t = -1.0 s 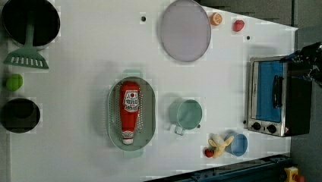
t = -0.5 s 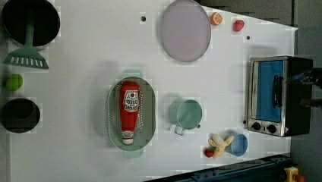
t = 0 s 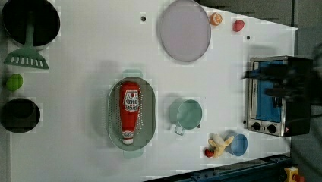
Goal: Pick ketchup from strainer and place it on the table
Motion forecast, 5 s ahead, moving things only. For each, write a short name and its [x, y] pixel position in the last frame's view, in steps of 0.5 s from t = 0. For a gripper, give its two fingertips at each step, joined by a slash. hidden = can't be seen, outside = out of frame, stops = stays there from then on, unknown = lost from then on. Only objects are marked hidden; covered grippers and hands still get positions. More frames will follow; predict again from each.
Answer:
red ketchup bottle: [130, 111] [130, 111] [130, 111] [130, 111] [130, 111] [133, 110] [140, 107] [170, 84] [211, 60] [234, 53] [231, 64]
black robot gripper: [242, 77]/[265, 92] [163, 113]/[186, 118] [122, 121]/[146, 123] [115, 117]/[139, 119] [116, 115]/[138, 116] [119, 112]/[141, 114] [125, 108]/[149, 112] [153, 85]/[179, 90] [193, 62]/[219, 67] [218, 55]/[242, 60] [217, 65]/[238, 70]

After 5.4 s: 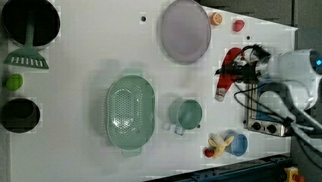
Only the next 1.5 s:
red ketchup bottle: [228, 73] [220, 79] [212, 86] [205, 92]
black robot gripper: [215, 73]/[235, 78] [226, 66]/[244, 73] [236, 59]/[253, 68] [246, 52]/[262, 64]

